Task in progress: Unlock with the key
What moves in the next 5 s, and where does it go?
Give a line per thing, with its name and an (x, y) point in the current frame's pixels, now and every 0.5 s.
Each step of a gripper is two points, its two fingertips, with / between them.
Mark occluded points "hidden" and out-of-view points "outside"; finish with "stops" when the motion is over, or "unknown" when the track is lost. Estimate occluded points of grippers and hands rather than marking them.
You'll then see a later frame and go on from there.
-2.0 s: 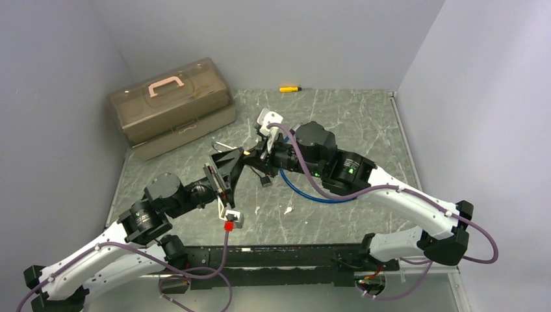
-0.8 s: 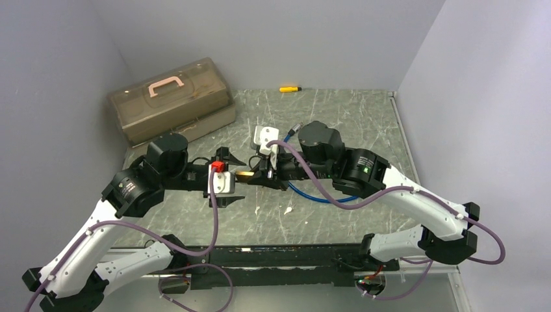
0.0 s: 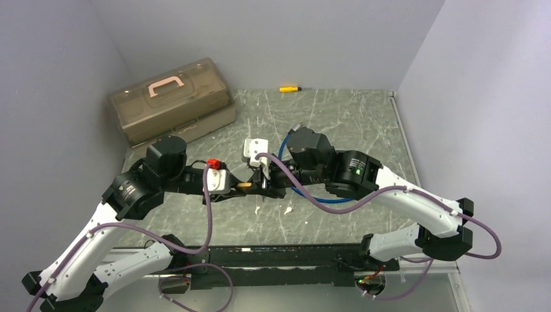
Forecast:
brass padlock with long shackle: (242, 185) (244, 185) (246, 169) (244, 161) (239, 160) (240, 166) (242, 175) stops
robot's left gripper: (247, 187)/(247, 194) (247, 188)/(247, 194) (249, 169)/(250, 174) (247, 162)/(249, 167) (243, 163)/(245, 167) (241, 168)/(243, 173) (246, 177)/(247, 182) (246, 181)/(246, 186) stops
robot's right gripper: (246, 190)/(247, 185) (268, 161)/(270, 156) (276, 145)/(277, 144) (265, 151)/(265, 151) (260, 151)/(260, 151) (257, 155)/(258, 155) (279, 148)/(292, 137) (267, 179)/(271, 162) (263, 180)/(264, 169) (261, 176)/(261, 175) (258, 178)/(258, 178)

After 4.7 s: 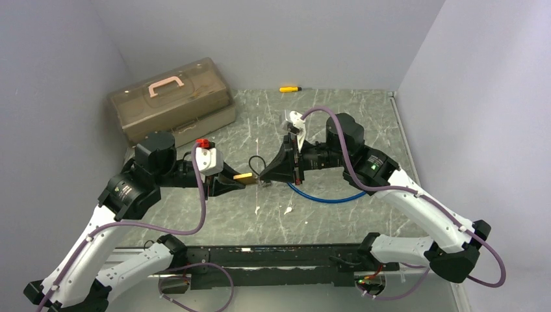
brass padlock with long shackle: (242, 178) (237, 178) (237, 172) (246, 172) (251, 175) (251, 177) (251, 176) (252, 174) (255, 169) (260, 158) (270, 151)
robot's left gripper: (245, 180)/(245, 185) (240, 178)/(240, 184) (241, 168)/(241, 174) (248, 173)/(248, 178) (256, 178)/(255, 183) (256, 179)/(255, 184) (250, 167)/(250, 201) (237, 165)/(242, 193) (239, 175)/(240, 179) (242, 167)/(242, 174) (238, 157)/(240, 171)
robot's right gripper: (259, 176)/(260, 176) (254, 176)/(254, 176) (254, 170)/(254, 169) (271, 174)/(273, 158) (262, 178)/(261, 169) (256, 174)/(256, 172) (255, 172)/(255, 170) (255, 170)/(255, 169) (258, 161)/(258, 160) (265, 148)/(266, 148) (271, 143)/(272, 142)

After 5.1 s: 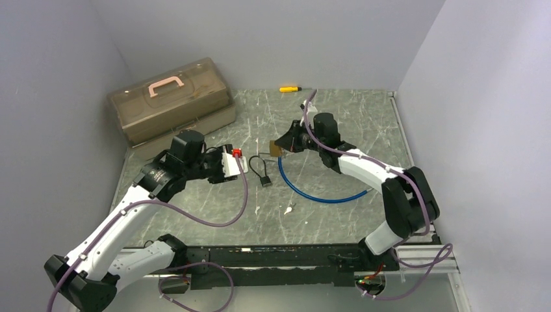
robot's left gripper: (235, 157)/(237, 171) (227, 157)/(230, 179) (221, 152)/(227, 183) (224, 161)/(230, 192) (225, 176)/(232, 205) (225, 175)/(233, 202) (227, 164)/(236, 192) (230, 166)/(238, 194) (229, 166)/(238, 194) (233, 174)/(239, 202) (252, 179)/(252, 208)
robot's right gripper: (277, 142)/(277, 142) (286, 143)/(287, 143) (287, 140)/(293, 143) (280, 139)/(296, 139) (289, 202)/(302, 200) (285, 207)/(295, 205) (288, 201)/(289, 200) (285, 205)/(293, 202) (286, 205)/(287, 204) (283, 199)/(284, 199) (270, 189)/(271, 189)

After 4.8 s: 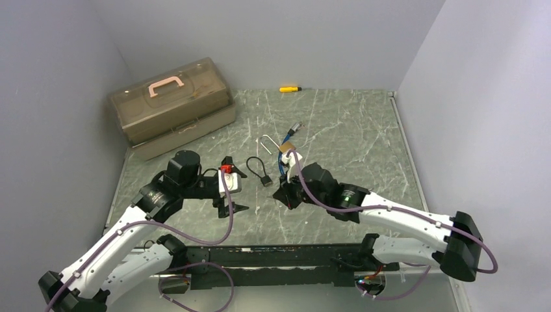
robot's left gripper: (246, 178)/(249, 207) (256, 181)/(255, 205) (255, 188)/(255, 195) (254, 189)/(254, 189) (253, 188)/(253, 188) (252, 188)/(252, 188) (251, 189)/(251, 189) (248, 177)/(248, 187) (250, 181)/(249, 196) (254, 179)/(253, 196) (254, 181)/(254, 189)
robot's right gripper: (274, 195)/(275, 194) (266, 184)/(267, 183) (263, 184)/(263, 184) (262, 187)/(262, 186) (263, 192)/(266, 182) (259, 192)/(262, 178) (254, 189)/(254, 188) (261, 191)/(261, 190) (262, 189)/(263, 189) (259, 176)/(259, 175) (255, 176)/(255, 175)

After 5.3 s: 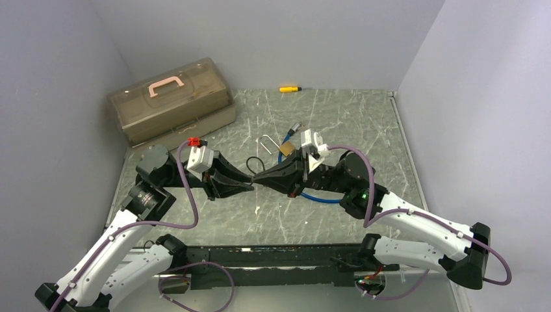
small silver keys: (252, 183) (254, 185) (245, 197) hidden (248, 199) (248, 202) (248, 203) (247, 203) (248, 200) (248, 196) (249, 193)
robot's left gripper: (254, 180)/(253, 187) (252, 184)/(252, 184) (240, 189)/(240, 189) (243, 180)/(243, 180) (242, 195)/(242, 195) (243, 199)/(243, 199) (244, 198)/(244, 198) (242, 197)/(242, 197) (239, 196)/(239, 196) (243, 190)/(243, 190) (243, 190)/(243, 190)
robot's right gripper: (254, 177)/(254, 176) (253, 182)/(254, 176) (270, 178)/(275, 161) (260, 184)/(265, 168) (256, 190)/(261, 173) (249, 196)/(250, 188) (247, 200)/(247, 193) (245, 200)/(246, 190) (242, 199)/(243, 190) (247, 201)/(248, 188) (250, 190)/(252, 174)

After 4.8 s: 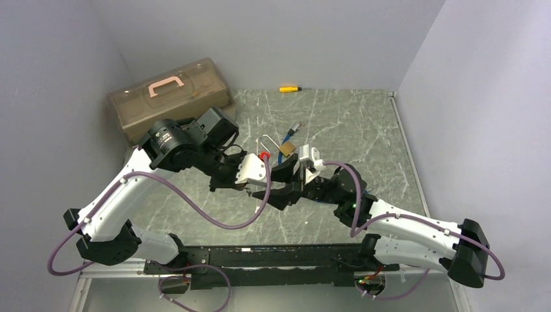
small silver keys: (249, 193) (249, 193) (248, 193) (248, 193) (247, 193) (251, 188) (264, 182) (277, 186) (290, 184) (297, 181) (300, 180)
robot's left gripper: (243, 190)/(243, 190) (243, 190)/(243, 190) (243, 191)/(243, 191) (243, 191)/(243, 191) (242, 191)/(242, 191) (243, 187)/(242, 191) (233, 145)/(235, 176) (233, 157)/(229, 184) (259, 163)/(247, 184) (277, 169)/(257, 182) (272, 178)/(258, 186)
robot's right gripper: (252, 193)/(255, 175) (245, 191)/(246, 184) (246, 190)/(247, 186) (246, 194)/(247, 181) (244, 189)/(244, 188) (245, 186)/(245, 185) (267, 178)/(267, 178) (280, 182)/(280, 182) (294, 179)/(294, 179) (300, 175)/(300, 175) (302, 172)/(303, 172)

